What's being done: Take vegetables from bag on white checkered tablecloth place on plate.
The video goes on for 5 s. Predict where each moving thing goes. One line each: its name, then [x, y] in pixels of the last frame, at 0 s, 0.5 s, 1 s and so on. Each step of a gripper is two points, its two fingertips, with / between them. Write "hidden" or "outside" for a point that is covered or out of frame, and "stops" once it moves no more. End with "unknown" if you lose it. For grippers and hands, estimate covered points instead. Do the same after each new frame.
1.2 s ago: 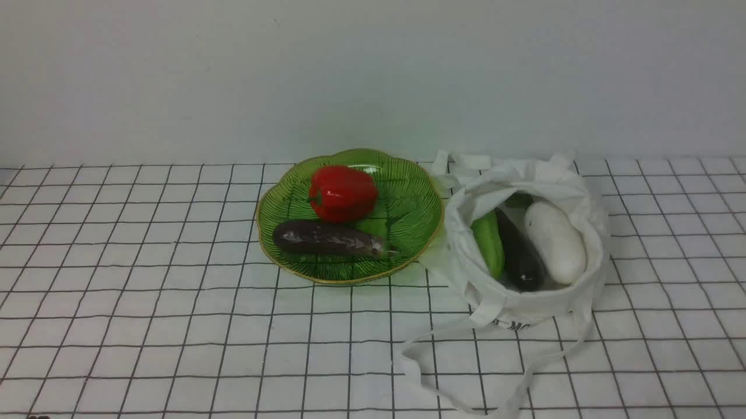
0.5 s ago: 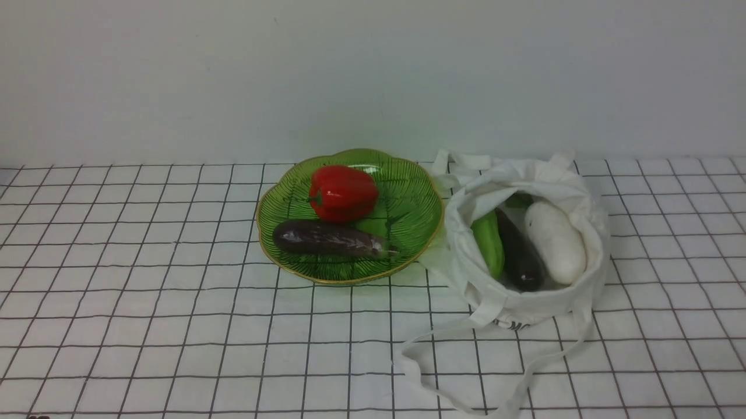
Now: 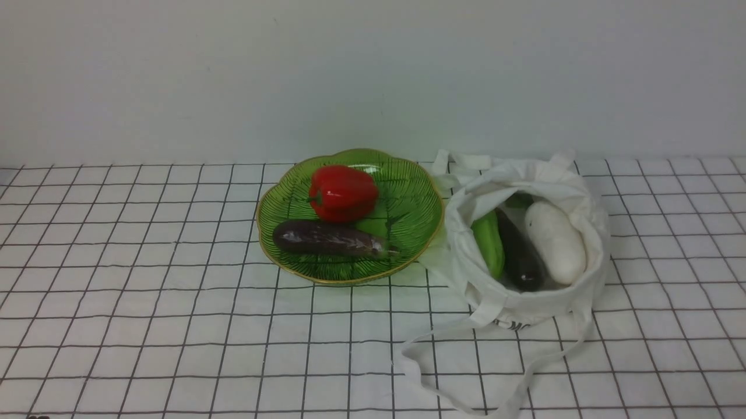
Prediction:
white radish with green leaves: [552, 239] [552, 239] [552, 239] [552, 239] [553, 238] [557, 225] [562, 226] [500, 210] [401, 189] [395, 216] [389, 214]
robot's right gripper: outside outside [613, 298]/[620, 298] [542, 245]/[581, 242] [544, 273]/[587, 269] [552, 260]/[587, 257] [536, 274]/[573, 278] [516, 253]/[555, 253] [388, 211]/[420, 206] [372, 204]/[424, 194] [499, 7]/outside

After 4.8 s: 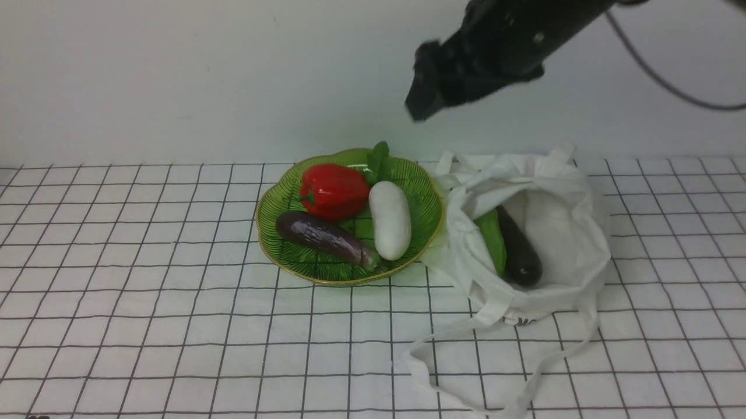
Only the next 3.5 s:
robot's right gripper: [411, 117]/[457, 101] [703, 31]/[704, 31] outside [742, 323]/[742, 323] [745, 363]/[745, 363] outside stops

